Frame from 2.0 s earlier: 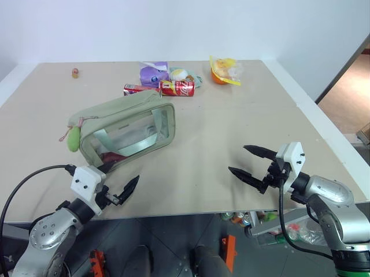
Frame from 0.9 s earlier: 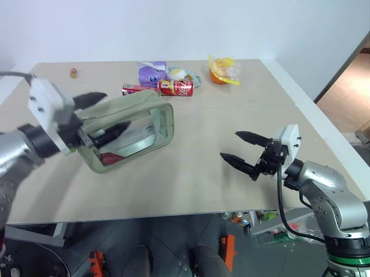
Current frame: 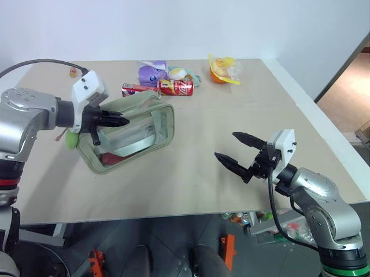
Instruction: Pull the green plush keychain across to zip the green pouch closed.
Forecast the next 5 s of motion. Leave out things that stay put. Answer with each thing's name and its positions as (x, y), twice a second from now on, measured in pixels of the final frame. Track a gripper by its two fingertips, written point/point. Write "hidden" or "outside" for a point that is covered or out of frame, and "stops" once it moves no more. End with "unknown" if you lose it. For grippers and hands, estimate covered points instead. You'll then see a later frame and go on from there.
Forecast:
green pouch with clear window: (123, 132) (158, 128) (186, 132) (190, 137) (189, 137) (186, 136) (184, 136) (184, 136) (185, 136) stops
green plush ring keychain: (72, 137) (106, 130) (131, 125) (136, 126) (134, 129) (133, 128) (131, 125) (131, 119) (137, 108) (165, 109) (173, 111)
left gripper: (123, 114)/(130, 121) (161, 119)/(165, 128) (186, 120)/(188, 130) (190, 118)/(192, 129) (173, 98)/(179, 119) (130, 95)/(148, 114) (113, 123)/(131, 133) (125, 116)/(134, 121) (134, 103)/(138, 106) (169, 110)/(173, 119) (166, 107)/(173, 131)
right gripper: (232, 133)/(214, 153) (237, 125)/(219, 146) (239, 128)/(220, 148) (240, 126)/(219, 147) (237, 122)/(221, 139) (235, 124)/(227, 132) (234, 126)/(228, 130) (234, 126)/(227, 130) (236, 127)/(229, 131) (236, 128)/(229, 132) (238, 132)/(231, 136)

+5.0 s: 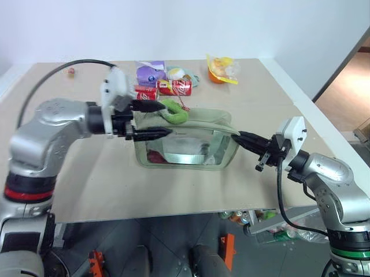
green plush ring keychain: (173, 111) (173, 113) (173, 111) (173, 111) (177, 112) (177, 112) (181, 108) (187, 100) (184, 107) stops
left gripper: (166, 107)/(173, 131) (131, 119)/(147, 132) (143, 125)/(150, 130) (142, 128)/(149, 130) (146, 129)/(152, 130) (146, 129)/(153, 131) (146, 128)/(153, 130) (146, 127)/(153, 129) stops
right gripper: (238, 132)/(231, 136) (238, 132)/(232, 136) (238, 132)/(232, 136) (240, 96)/(226, 123) (191, 97)/(181, 127) (181, 110)/(177, 120) (187, 107)/(185, 112) (196, 95)/(194, 99) (220, 84)/(218, 87) (190, 81)/(179, 110) (190, 87)/(180, 112)

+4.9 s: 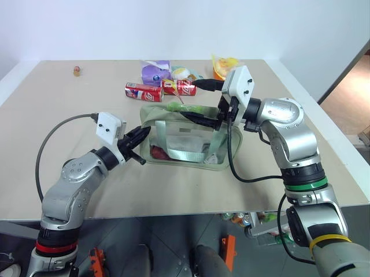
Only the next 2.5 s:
green pouch with clear window: (191, 137) (191, 137) (189, 133) (186, 128) (182, 125) (179, 127)
green plush ring keychain: (186, 108) (185, 107) (215, 92) (254, 76) (246, 121) (234, 145)
left gripper: (144, 125)/(151, 126) (145, 125)/(151, 126) (142, 121)/(150, 122) (139, 117)/(146, 117) (136, 118)/(143, 118) (134, 121)/(142, 121)
right gripper: (191, 83)/(180, 113) (184, 104)/(182, 110) (218, 85)/(214, 91) (261, 68)/(257, 72) (251, 116)/(247, 119) (238, 140)/(234, 144)

